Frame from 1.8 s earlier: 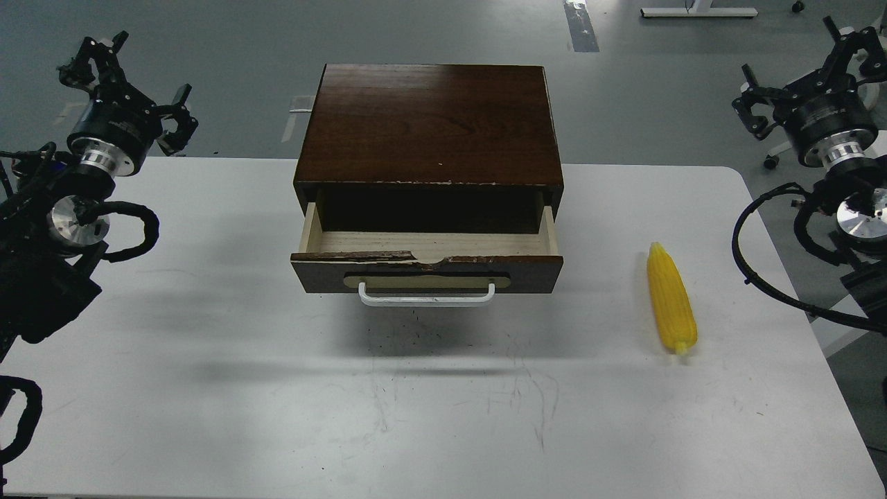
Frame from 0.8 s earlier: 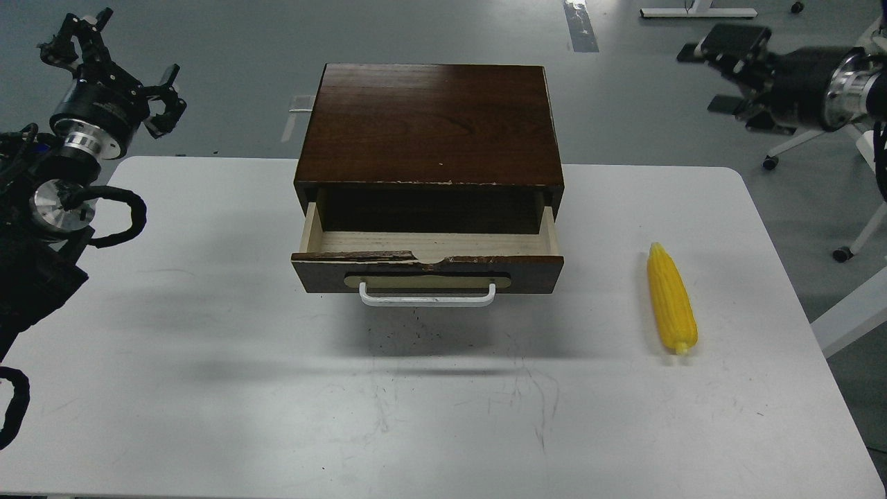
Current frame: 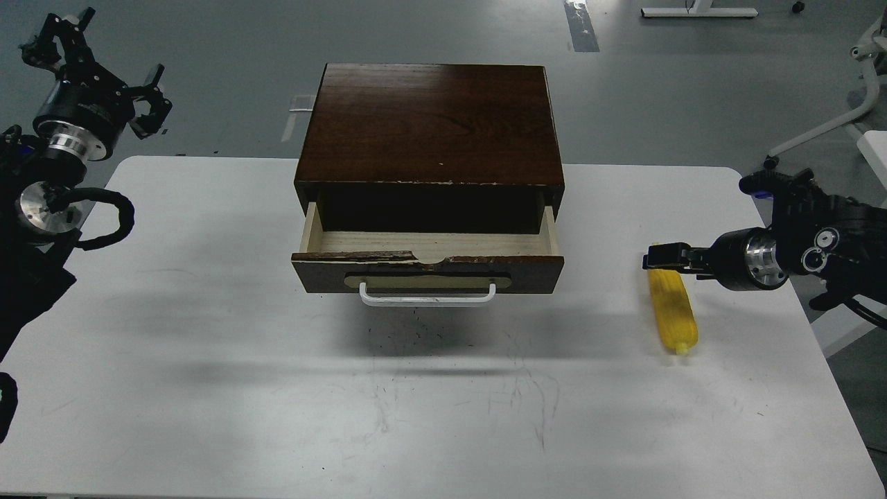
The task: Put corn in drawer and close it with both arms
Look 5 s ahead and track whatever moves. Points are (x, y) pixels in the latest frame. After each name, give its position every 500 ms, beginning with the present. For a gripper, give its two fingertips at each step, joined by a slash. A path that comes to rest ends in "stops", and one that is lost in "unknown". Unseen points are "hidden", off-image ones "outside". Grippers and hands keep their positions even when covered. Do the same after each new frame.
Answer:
yellow corn cob: (672, 299) (674, 293) (677, 283) (670, 141) (513, 83) (412, 141) (413, 204) (417, 206) (426, 215) (431, 234) (428, 237)
robot's left gripper: (77, 4)/(146, 55) (73, 8)/(143, 58) (72, 16)/(140, 66) (60, 16)/(129, 67) (60, 17)/(129, 68) (44, 13)/(114, 65) (34, 14)/(106, 67) (23, 18)/(95, 70) (22, 17)/(95, 69) (21, 13)/(94, 66) (4, 6)/(79, 60)
robot's right gripper: (650, 257)/(699, 269) (655, 286)/(693, 294) (654, 301)/(659, 302) (680, 163)/(680, 163) (523, 77)/(523, 77) (405, 171)/(405, 171) (429, 214)/(429, 197) (432, 229)/(433, 190) (441, 201)/(447, 159) (431, 197)/(441, 152) (427, 166)/(451, 107)

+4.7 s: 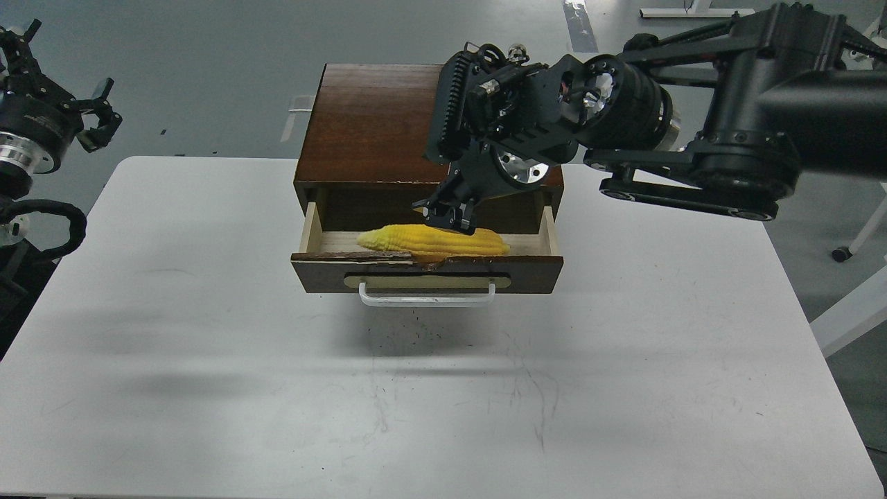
yellow corn cob: (434, 243) (423, 233) (421, 231) (421, 231) (421, 231) (421, 231) (421, 231) (421, 231) (420, 228) (419, 219) (419, 207)
wooden drawer with white handle: (427, 254) (427, 254) (427, 254) (427, 254) (427, 254) (427, 254) (427, 254) (427, 254) (426, 249) (425, 240) (425, 227)
robot's left gripper: (19, 15)/(92, 67) outside/(89, 48) outside (445, 70)/(420, 88) (487, 259)/(487, 259) (470, 328)/(470, 328) (436, 307)/(436, 307) (429, 313)/(429, 313) (425, 307)/(425, 307) (411, 288)/(411, 288) (400, 270)/(400, 270)
robot's right gripper: (425, 206)/(435, 159) (453, 71)/(500, 24) outside outside/(770, 20) outside/(788, 54) (853, 53)/(784, 103) (854, 50)/(785, 101) (859, 49)/(790, 100) (872, 50)/(801, 101) (878, 37)/(805, 88) (882, 33)/(808, 85)

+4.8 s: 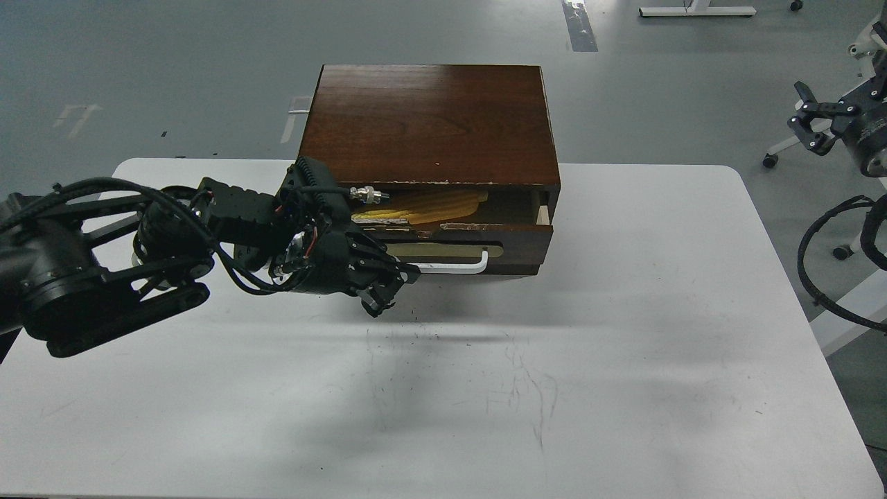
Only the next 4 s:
wooden drawer with white handle: (425, 230) (425, 220) (426, 212) stops
robot's left gripper: (400, 273)/(400, 273) (400, 261)/(400, 261) (385, 251)/(385, 251) (399, 245)/(399, 245) (405, 237)/(405, 237) (446, 217)/(431, 211) outside/(293, 8) outside/(194, 28) (105, 39)/(174, 83)
robot's right gripper: (882, 34)/(808, 86) (883, 33)/(809, 86) outside/(819, 82) outside/(819, 84) outside/(819, 86) outside/(826, 86) outside/(842, 61) (885, 32)/(803, 75) (849, 72)/(771, 103)

